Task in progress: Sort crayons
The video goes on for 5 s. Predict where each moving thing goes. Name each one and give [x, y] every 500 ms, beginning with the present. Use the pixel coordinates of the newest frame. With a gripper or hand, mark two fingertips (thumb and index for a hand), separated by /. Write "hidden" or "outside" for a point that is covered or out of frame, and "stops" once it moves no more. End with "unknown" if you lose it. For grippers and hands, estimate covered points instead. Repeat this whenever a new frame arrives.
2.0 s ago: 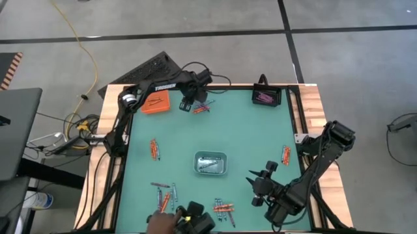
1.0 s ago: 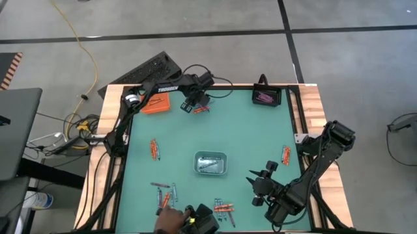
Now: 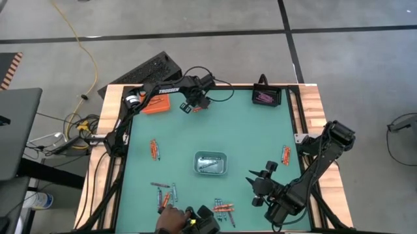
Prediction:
purple crayon: hidden hidden [214, 99] [217, 97] [221, 95] stops
hand on the left: [189, 213]/[169, 205] [189, 211]/[168, 205] [198, 218]/[179, 208] [199, 218]/[180, 208] [199, 218]/[181, 208] [201, 220]/[184, 210] [197, 219]/[176, 215] [194, 217]/[175, 216] [196, 216]/[177, 215] [196, 216]/[177, 216] outside
robot's left gripper: [196, 99]/[195, 101] [196, 98]/[194, 99] [204, 103]/[202, 104] [206, 103]/[205, 105] [205, 104]/[203, 105] [205, 104]/[205, 104] [207, 95]/[207, 95] [207, 100]/[206, 103] [208, 101]/[208, 104] [208, 104]/[207, 107] [203, 112]/[202, 116]

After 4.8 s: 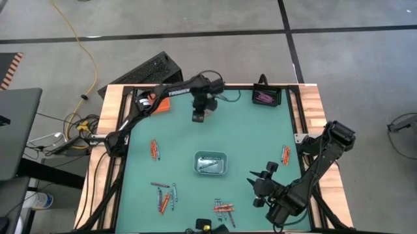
orange crayon: [204, 115] [204, 115] [204, 116] [204, 119] [204, 125] [203, 134] [203, 137] stops
orange crayon: [203, 114] [203, 114] [203, 114] [202, 115] [201, 117] [201, 120] hidden hidden hidden hidden [186, 106]
robot's left gripper: [199, 113]/[198, 117] [204, 110]/[204, 114] [204, 108]/[204, 112] [204, 108]/[204, 111] [199, 105]/[199, 109] [195, 117]/[194, 121] [196, 117]/[196, 118] [200, 111]/[200, 111] [190, 108]/[190, 108] [173, 100]/[173, 100] [186, 108]/[186, 108]
robot's right gripper: [248, 177]/[250, 171] [251, 183]/[253, 177] [250, 183]/[252, 176] [250, 183]/[252, 177] [251, 183]/[253, 176] [251, 183]/[253, 176] [251, 183]/[253, 176] [251, 183]/[253, 177] [250, 179]/[252, 173] [247, 174]/[250, 168] [246, 164]/[249, 158]

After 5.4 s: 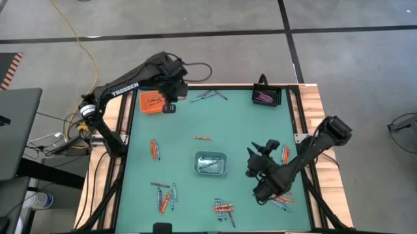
orange crayon: [179, 99] [174, 95] [164, 96] [156, 99] stops
robot's left gripper: [177, 100]/[177, 100] [175, 93]/[175, 93] [163, 94]/[163, 94] [154, 96]/[154, 96] [151, 98]/[152, 101] [160, 98]/[162, 103] [189, 118]/[189, 124] [207, 148]/[205, 155] [212, 156]/[210, 163] [215, 159]/[212, 166] [212, 162]/[209, 168]
robot's right gripper: [249, 147]/[252, 142] [248, 132]/[251, 128] [238, 127]/[241, 122] [234, 132]/[237, 127] [237, 139]/[239, 134] [255, 152]/[257, 147] [265, 184]/[266, 177] [274, 201]/[275, 194] [271, 205]/[271, 200] [269, 204]/[270, 200] [264, 205]/[264, 204]

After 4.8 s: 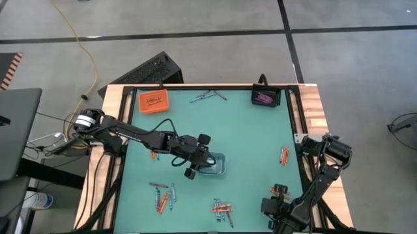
purple crayon: [158, 185] [158, 185] [158, 185] [158, 185] [158, 185] [158, 185] [158, 185] [158, 185] [160, 182] [170, 171] [186, 158]
blue crayon: hidden hidden [230, 180] [208, 170] stops
robot's left gripper: [215, 159]/[212, 166] [211, 164]/[208, 171] [191, 160]/[188, 166] [169, 168]/[168, 175] [153, 176]/[152, 183] [151, 177]/[150, 184] [153, 181]/[152, 188] [153, 183]/[152, 186] [155, 182]/[155, 183] [166, 169]/[166, 169] [188, 154]/[188, 154]
robot's right gripper: [267, 204]/[267, 202] [257, 199]/[257, 199] [226, 177]/[226, 177] [206, 170]/[206, 170] [199, 172]/[199, 172] [200, 168]/[199, 167] [201, 168]/[201, 166] [202, 168]/[201, 163] [203, 168]/[202, 163] [211, 162]/[210, 157] [215, 163]/[213, 157]

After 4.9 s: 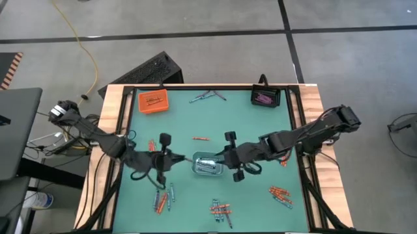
purple crayon: [184, 158] [194, 157] [203, 155] [207, 155] [208, 156] [208, 157] hidden hidden hidden hidden hidden
robot's left gripper: [186, 157]/[186, 157] [198, 153]/[198, 153] [205, 157]/[205, 157] [207, 155]/[207, 155] [207, 154]/[207, 154] [209, 153]/[209, 153] [210, 151]/[210, 153] [201, 146]/[200, 153] [194, 160]/[193, 167] [194, 160]/[193, 167] [190, 173]/[188, 180]
robot's right gripper: [216, 162]/[215, 156] [211, 165]/[210, 158] [210, 165]/[209, 159] [210, 165]/[208, 159] [208, 161]/[207, 156] [207, 158]/[207, 158] [208, 158]/[208, 157] [214, 138]/[214, 138] [240, 96]/[240, 96] [262, 86]/[262, 86] [260, 93]/[261, 91]

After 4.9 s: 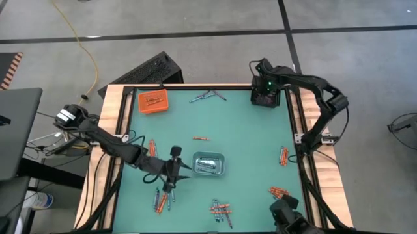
purple crayon: [220, 95] [220, 95] [220, 95] [220, 95] [220, 95] [225, 93] hidden hidden hidden hidden [263, 99]
robot's left gripper: [192, 170]/[190, 177] [190, 170]/[189, 177] [191, 170]/[190, 177] [190, 171]/[189, 179] [190, 171]/[189, 179] [190, 171]/[189, 178] [190, 171]/[189, 178] [189, 171]/[188, 178] [190, 170]/[188, 177] [190, 163]/[189, 170] [189, 117]/[191, 124]
robot's right gripper: [260, 92]/[260, 91] [249, 84]/[251, 80] [222, 90]/[224, 86] [222, 98]/[224, 95] [227, 99]/[227, 98] [231, 97]/[231, 97] [252, 90]/[252, 90] [270, 93]/[270, 93] [270, 99]/[270, 98] [268, 100]/[270, 97] [256, 100]/[258, 96]

